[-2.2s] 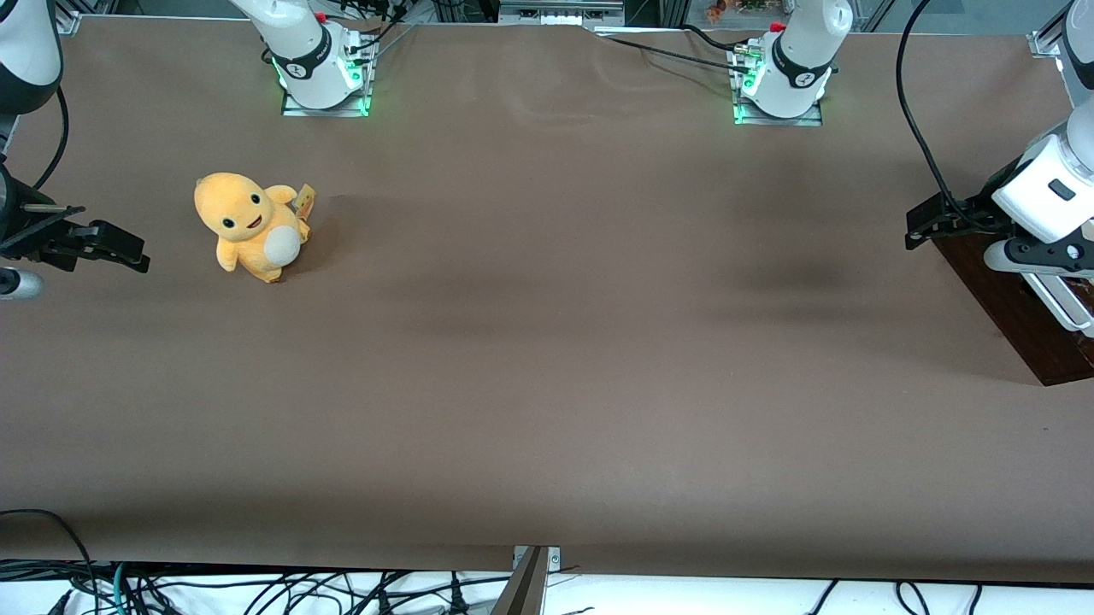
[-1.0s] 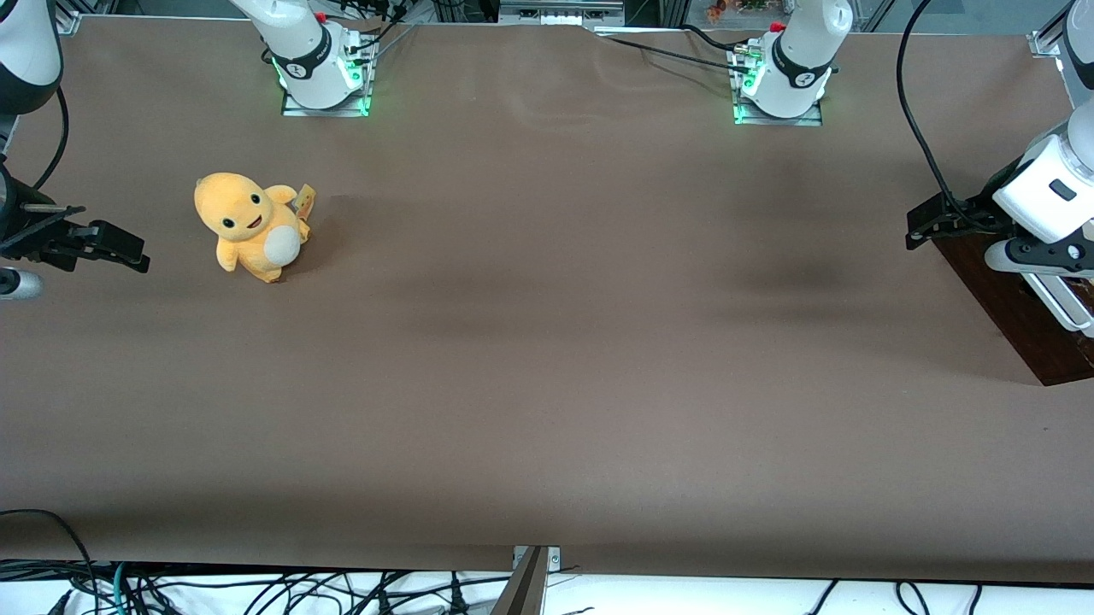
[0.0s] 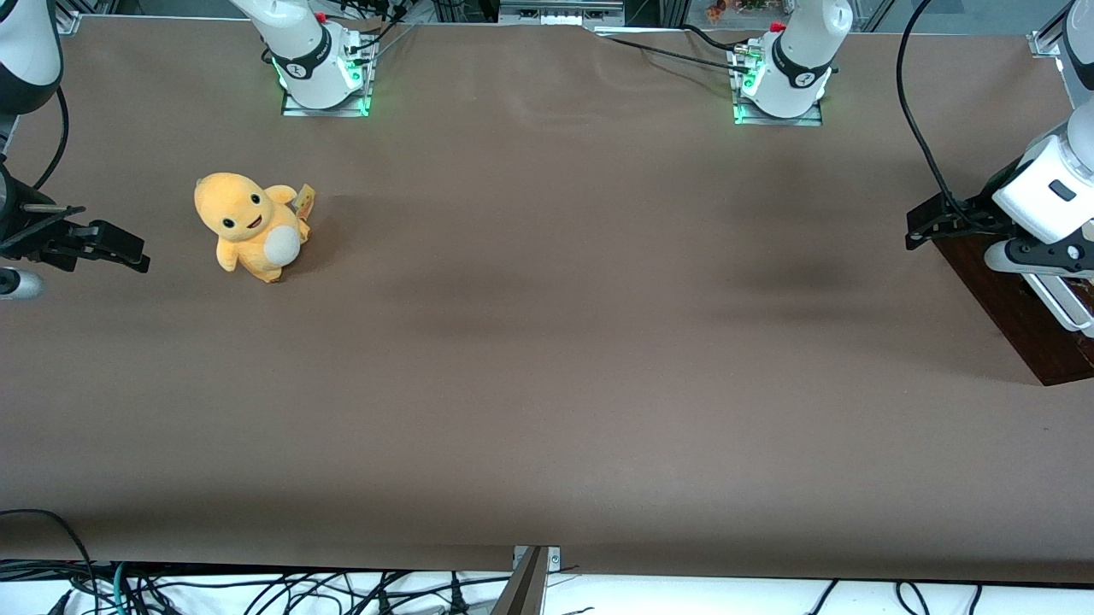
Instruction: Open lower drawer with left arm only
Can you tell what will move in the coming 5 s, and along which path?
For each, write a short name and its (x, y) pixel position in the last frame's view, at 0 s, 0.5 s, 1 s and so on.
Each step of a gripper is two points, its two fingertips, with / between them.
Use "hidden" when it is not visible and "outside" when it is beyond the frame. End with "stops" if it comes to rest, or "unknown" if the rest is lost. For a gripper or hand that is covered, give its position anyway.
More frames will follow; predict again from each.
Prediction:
gripper: (909, 243)/(979, 249) (893, 260)/(957, 258) (872, 267)/(935, 264) (866, 273)/(931, 267) (896, 277)/(956, 277) (927, 282)/(982, 286) (957, 281)/(1010, 286) (980, 279)/(1032, 277) (983, 282)/(1031, 279) (1001, 283)/(1050, 278) (1009, 287)/(1053, 281)

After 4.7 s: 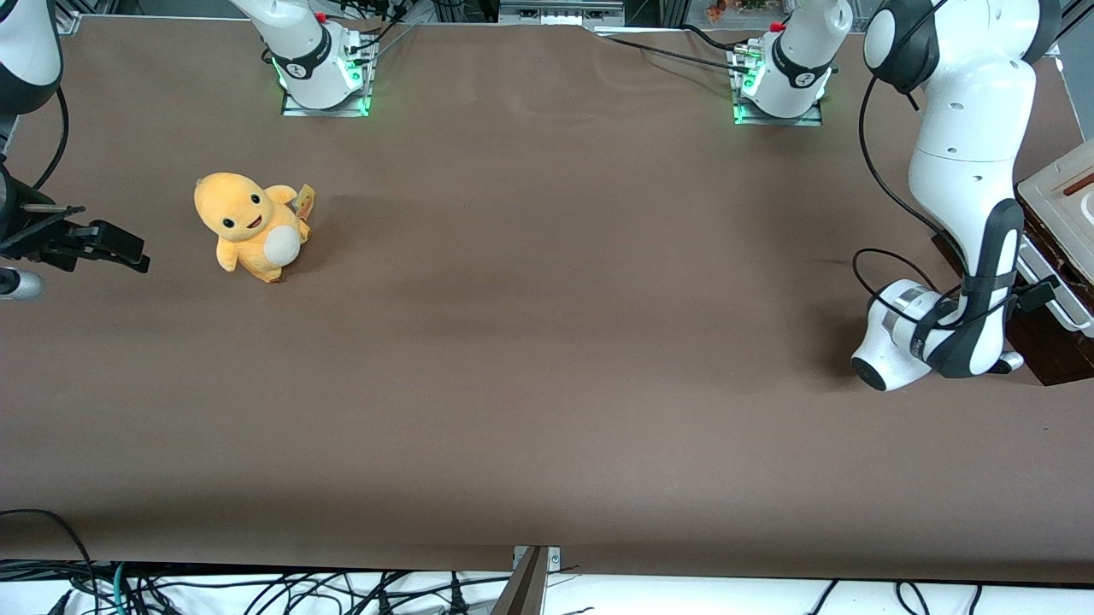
lower wooden drawer with white handle: (1082, 278) (1082, 278) (1082, 278) (1082, 278) (1082, 278) (1080, 278) (1076, 280) (1071, 283) (1057, 289) (1052, 291) (1043, 294)
gripper: (1005, 284)/(1054, 278) (1012, 287)/(1051, 281) (1024, 285)/(1055, 280) (1038, 283)/(1051, 281) (1038, 284)/(1050, 282) (1037, 285)/(1049, 283) (1032, 288)/(1044, 286) (1027, 291)/(1039, 288) (1012, 299)/(1024, 297) (1007, 301)/(1019, 299) (996, 303)/(1007, 301)

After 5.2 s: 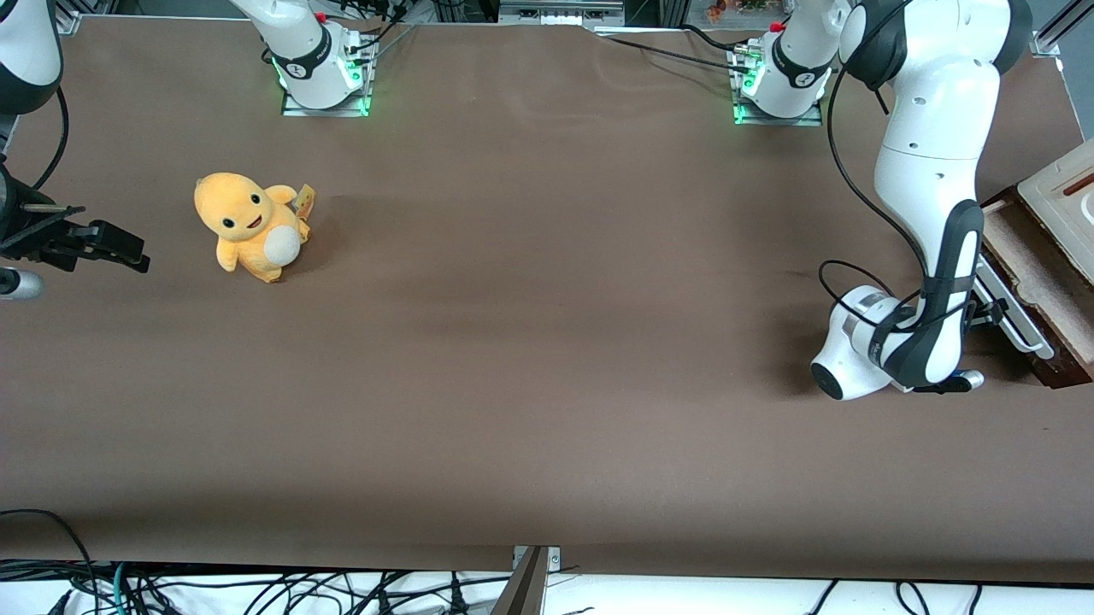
gripper: (994, 304)/(1004, 302) (988, 306)/(999, 304) (985, 307)/(996, 305) (978, 305)/(991, 303) (963, 308)/(997, 302) (928, 316)/(975, 305) (875, 325)/(925, 307) (837, 338)/(889, 316) (874, 346)/(932, 334) (913, 345)/(975, 342) (937, 292)/(1004, 290)

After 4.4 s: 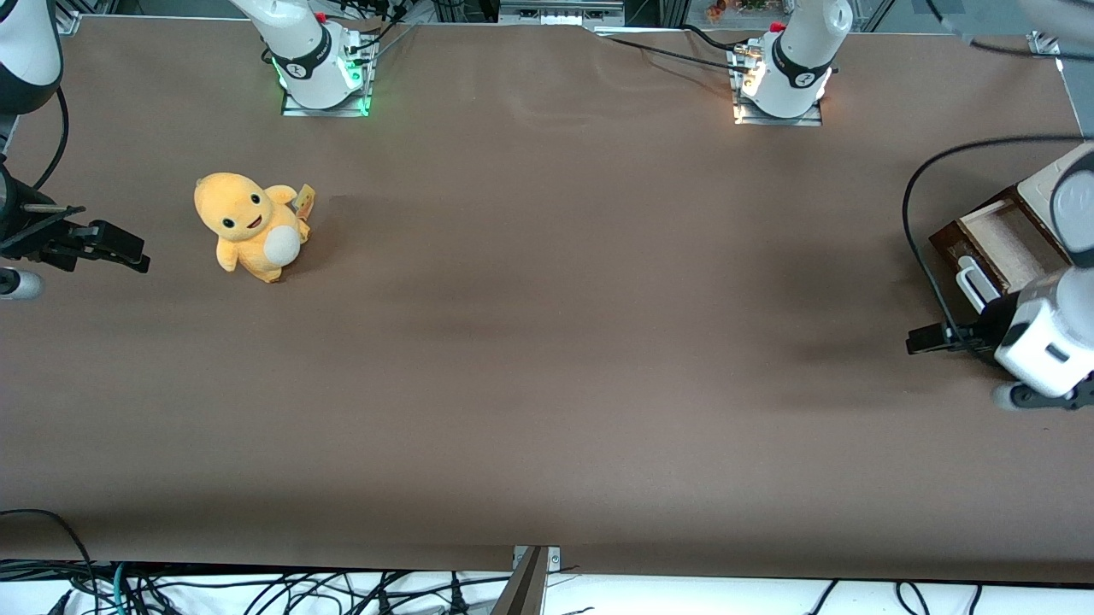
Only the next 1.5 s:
gripper: (910, 347)/(972, 343) (936, 299)/(1002, 297) (926, 241)/(997, 247) (925, 233)/(994, 243)

